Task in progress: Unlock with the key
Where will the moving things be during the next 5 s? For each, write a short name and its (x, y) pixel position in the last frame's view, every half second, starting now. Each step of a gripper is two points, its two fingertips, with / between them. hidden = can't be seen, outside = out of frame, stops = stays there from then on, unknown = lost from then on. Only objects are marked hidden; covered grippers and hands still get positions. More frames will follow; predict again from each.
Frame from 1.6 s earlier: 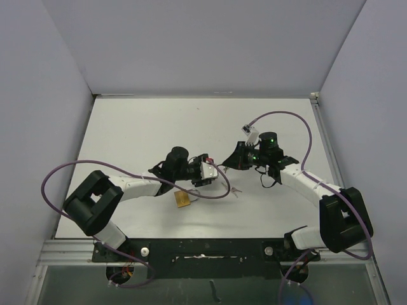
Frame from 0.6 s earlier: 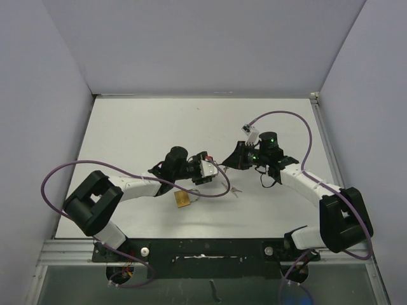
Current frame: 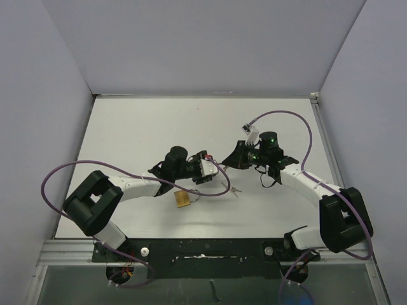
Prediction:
small silver key set: (225, 166) (224, 166) (223, 165) (223, 165) (222, 165) (220, 166) (220, 164) (221, 161) stops

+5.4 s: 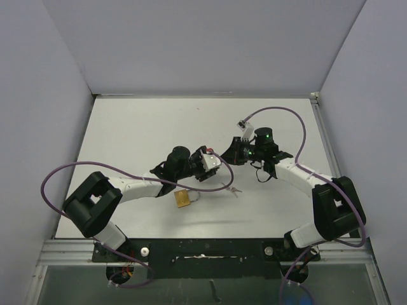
robot's left gripper: (212, 157)/(217, 169) (211, 156)/(216, 168) (211, 152)/(216, 163) (211, 152)/(217, 163) (212, 152)/(218, 163) (213, 150)/(219, 161) (214, 147)/(220, 157) (198, 136)/(207, 143) (197, 139)/(208, 140) (197, 142)/(208, 141) (197, 136)/(207, 133)
robot's right gripper: (218, 159)/(219, 159) (217, 159)/(217, 159) (216, 153)/(217, 154) (217, 153)/(218, 154) (218, 154)/(219, 154) (218, 151)/(220, 153) (232, 133)/(238, 145) (235, 141)/(245, 148) (229, 159)/(247, 160) (215, 156)/(235, 153) (212, 160)/(232, 157)

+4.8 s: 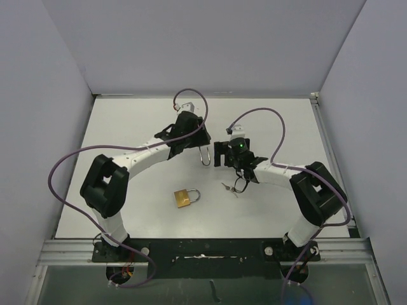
long-shackle brass padlock: (203, 147) (201, 141) (185, 137) (173, 136) (171, 148) (176, 150) stops
robot's left gripper: (198, 140)/(208, 138) (197, 132)/(207, 128) (182, 131)/(192, 127) (167, 130)/(178, 129) (168, 145)/(179, 144) (175, 145)/(185, 144) (174, 141)/(192, 139) (176, 134)/(195, 138) (168, 170)/(189, 174) (155, 174)/(177, 175) (142, 173)/(165, 171)
robot's right gripper: (215, 157)/(235, 154) (205, 164)/(225, 159) (209, 161)/(230, 156) (218, 151)/(239, 147) (229, 151)/(251, 148) (232, 151)/(254, 148) (231, 153)/(252, 150) (225, 164)/(244, 160) (208, 189)/(226, 178) (200, 196)/(218, 182) (196, 194)/(213, 180)

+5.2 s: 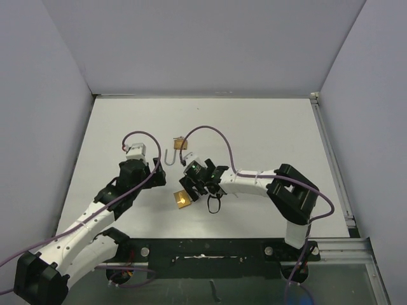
short-shackle brass padlock: (186, 198) (184, 196) (181, 195) (177, 195) (176, 195) (176, 197) (175, 198) (175, 196) (174, 192) stops
robot's left gripper: (142, 175)/(164, 173) (143, 178)/(165, 175) (131, 176)/(153, 172) (126, 180)/(147, 173) (124, 181)/(146, 173) (129, 180)/(151, 174) (132, 180)/(153, 176) (132, 180)/(154, 175) (133, 179)/(155, 174) (137, 178)/(158, 174) (158, 168)/(177, 168)
robot's right gripper: (195, 193)/(212, 179) (188, 186)/(205, 172) (180, 184)/(195, 170) (168, 189)/(182, 173) (169, 190)/(183, 174) (172, 194)/(185, 175) (176, 206)/(188, 187) (178, 207)/(189, 187) (181, 198)/(194, 180) (190, 191)/(205, 174) (221, 178)/(237, 169)

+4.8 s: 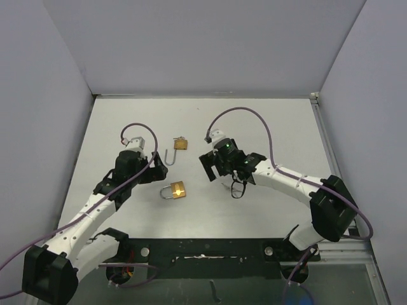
robot's left gripper: (147, 172)/(167, 169) (166, 169)/(186, 171) (168, 168)/(187, 170) (168, 168)/(187, 170) (168, 168)/(187, 170) (167, 168)/(187, 170) (168, 169)/(187, 170) (173, 169)/(192, 171) (173, 170)/(191, 172) (164, 168)/(184, 169) (165, 170)/(184, 171)
robot's right gripper: (209, 172)/(228, 161) (226, 184)/(238, 178) (225, 187)/(235, 183) (223, 190)/(232, 184) (223, 188)/(229, 184) (225, 187)/(227, 186) (225, 187)/(226, 186) (223, 181)/(223, 180) (226, 173)/(227, 173) (217, 175)/(223, 170) (222, 174)/(234, 168)

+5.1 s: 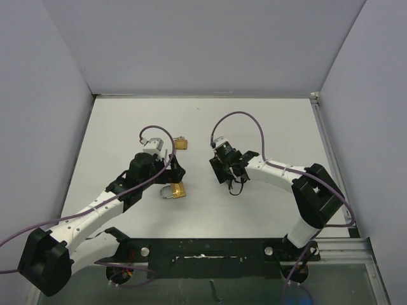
larger silver key bunch: hidden (226, 180) hidden hidden hidden (224, 180) (221, 174) (216, 180) hidden hidden hidden
robot's left gripper: (165, 170)/(185, 171) (165, 170)/(185, 171) (165, 171)/(185, 171) (165, 171)/(184, 172) (165, 171)/(184, 172) (169, 171)/(188, 173) (179, 171)/(195, 174) (184, 168)/(194, 163) (197, 167)/(204, 161) (201, 165)/(205, 160) (203, 164)/(206, 159)
robot's right gripper: (222, 177)/(233, 171) (226, 178)/(237, 173) (222, 181)/(228, 176) (222, 181)/(227, 177) (225, 177)/(226, 177) (226, 169)/(227, 168) (220, 168)/(220, 167) (216, 173)/(217, 172) (215, 167)/(216, 167) stops

